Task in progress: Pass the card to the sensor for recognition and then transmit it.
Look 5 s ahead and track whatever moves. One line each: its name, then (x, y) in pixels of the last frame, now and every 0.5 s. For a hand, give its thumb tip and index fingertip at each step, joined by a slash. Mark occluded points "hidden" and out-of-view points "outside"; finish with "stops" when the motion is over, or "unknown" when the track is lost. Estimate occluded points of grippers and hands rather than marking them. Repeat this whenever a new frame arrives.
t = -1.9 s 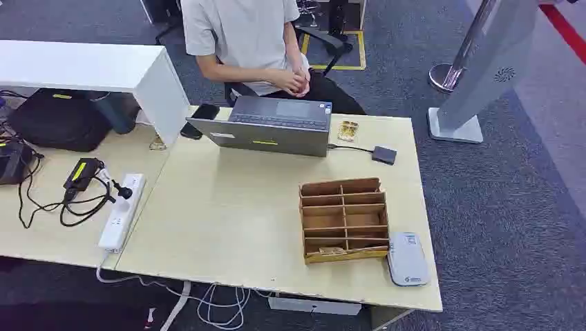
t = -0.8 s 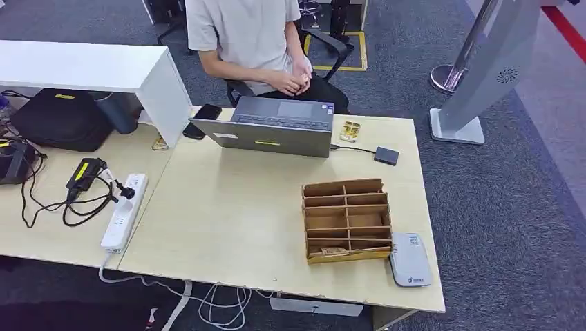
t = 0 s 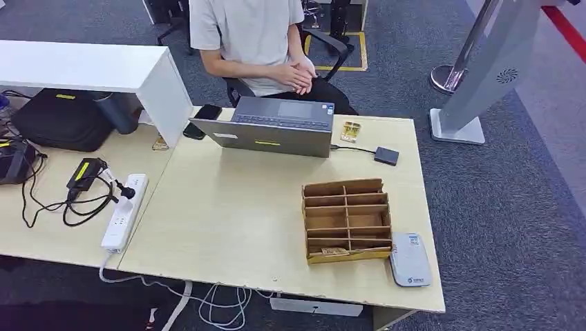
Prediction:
yellow card: hidden hidden hidden hidden hidden hidden hidden (308, 86) (343, 85) (401, 85) (440, 94)
human hand on the left: (301, 66)/(311, 80) (303, 65)/(316, 80) (300, 68)/(309, 82) (301, 68)/(310, 81) (301, 68)/(310, 80) (301, 68)/(310, 79) (302, 73)/(310, 83) (303, 78)/(309, 87) (297, 85)/(302, 92) (286, 92)/(292, 97) (279, 96)/(286, 101)
human hand on the right: (295, 66)/(299, 90) (294, 67)/(299, 90) (288, 69)/(291, 90) (289, 69)/(292, 89) (290, 69)/(293, 88) (291, 69)/(294, 88) (297, 73)/(302, 88) (303, 78)/(309, 88) (340, 79)/(342, 87) (396, 78)/(393, 86) (435, 87)/(427, 95)

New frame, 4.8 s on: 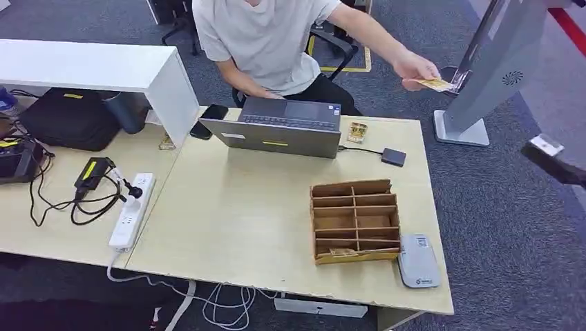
yellow card: (436, 84) (446, 109) (456, 133) (452, 133) (444, 128) (436, 122) (436, 173) (437, 237) (431, 270) (415, 262) (408, 263)
human hand on the left: (279, 96)/(286, 101) (279, 96)/(286, 101) (279, 97)/(286, 102) (278, 96)/(284, 102) (275, 95)/(282, 101) (273, 94)/(280, 101) (283, 94)/(290, 100) (296, 94)/(303, 100) (300, 94)/(307, 100) (293, 95)/(301, 101) (289, 95)/(298, 101)
human hand on the right: (430, 78)/(423, 86) (441, 101)/(432, 108) (451, 123)/(441, 130) (447, 123)/(439, 130) (438, 117)/(433, 125) (430, 111)/(428, 119) (396, 88)/(400, 93) (356, 61)/(366, 61) (331, 48)/(343, 46) (329, 53)/(340, 53) (333, 72)/(342, 74)
right robot hand: outside outside (470, 146)/(483, 81) (463, 141)/(473, 90) (455, 135)/(460, 101) (447, 128)/(448, 112) (445, 180)/(444, 166) (446, 246)/(443, 232) (437, 279)/(435, 265) (419, 270)/(420, 257) (413, 271)/(414, 259)

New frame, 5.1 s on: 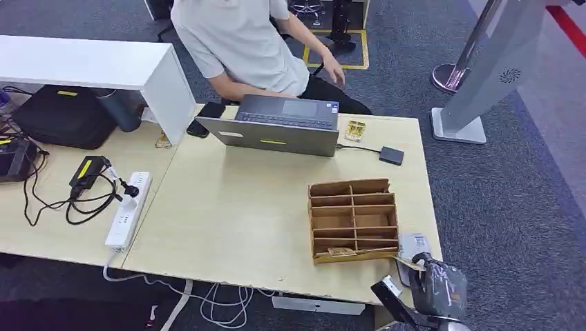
yellow card: (408, 263) (425, 224) (451, 183) (402, 95) (383, 105) (364, 115) (352, 125) (351, 131) hidden hidden hidden
human hand on the left: (289, 95)/(298, 101) (292, 95)/(301, 101) (290, 95)/(299, 101) (261, 94)/(270, 101) stops
human hand on the right: (334, 81)/(343, 84) (331, 101)/(347, 101) (356, 96)/(374, 110) (411, 80)/(402, 99) (388, 95)/(386, 110) (365, 111)/(370, 121) (347, 124)/(358, 132) (341, 130)/(353, 140) stops
right robot hand: (413, 271)/(415, 259) (427, 232)/(428, 219) (451, 191)/(456, 177) (407, 101)/(408, 87) (397, 150)/(406, 122) (386, 199)/(403, 156) (383, 243)/(403, 194) (382, 262)/(398, 215) (369, 258)/(382, 208) (361, 259)/(372, 209) (360, 268)/(371, 219)

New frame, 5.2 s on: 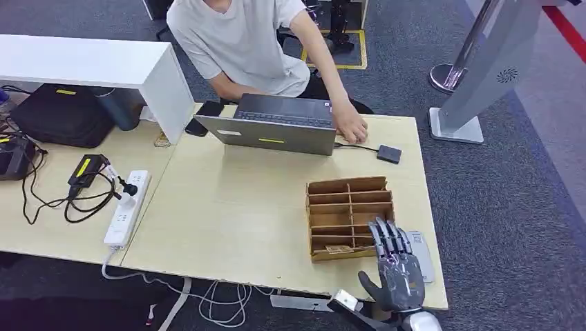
human hand on the left: (265, 93)/(274, 101) (265, 94)/(274, 101) (265, 94)/(274, 101) (265, 94)/(275, 101) (269, 94)/(279, 101) (303, 95)/(314, 98) (304, 94)/(319, 96) stops
right robot hand: (361, 273)/(372, 224) (364, 271)/(376, 222) (367, 269)/(380, 219) (370, 265)/(384, 216) (370, 256)/(386, 208) (373, 259)/(390, 210) (373, 264)/(389, 215) (370, 267)/(385, 217) (373, 262)/(383, 230) (379, 254)/(381, 244) (378, 252)/(379, 243)

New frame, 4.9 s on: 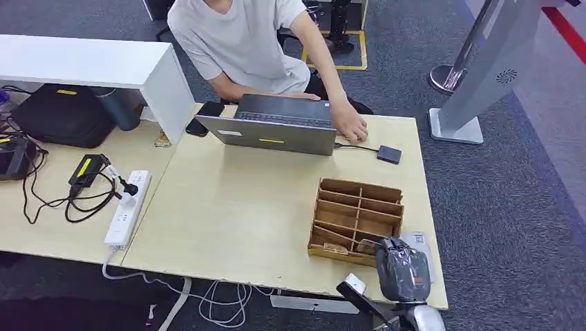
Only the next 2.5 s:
yellow card: (370, 247) (371, 241) (379, 222) (395, 180) (412, 138) (422, 113)
cardboard box with dividers: (356, 222) (358, 218) (359, 210) stops
human hand on the right: (340, 131)/(353, 142) (344, 129)/(356, 139) (356, 114)/(363, 128) (375, 110)/(376, 125) (395, 106)/(389, 122) (407, 103)/(396, 121)
right robot hand: (378, 253)/(379, 243) (380, 247)/(381, 237) (387, 226)/(389, 214) (401, 186)/(405, 174) (415, 146)/(420, 133) (424, 123)/(429, 109)

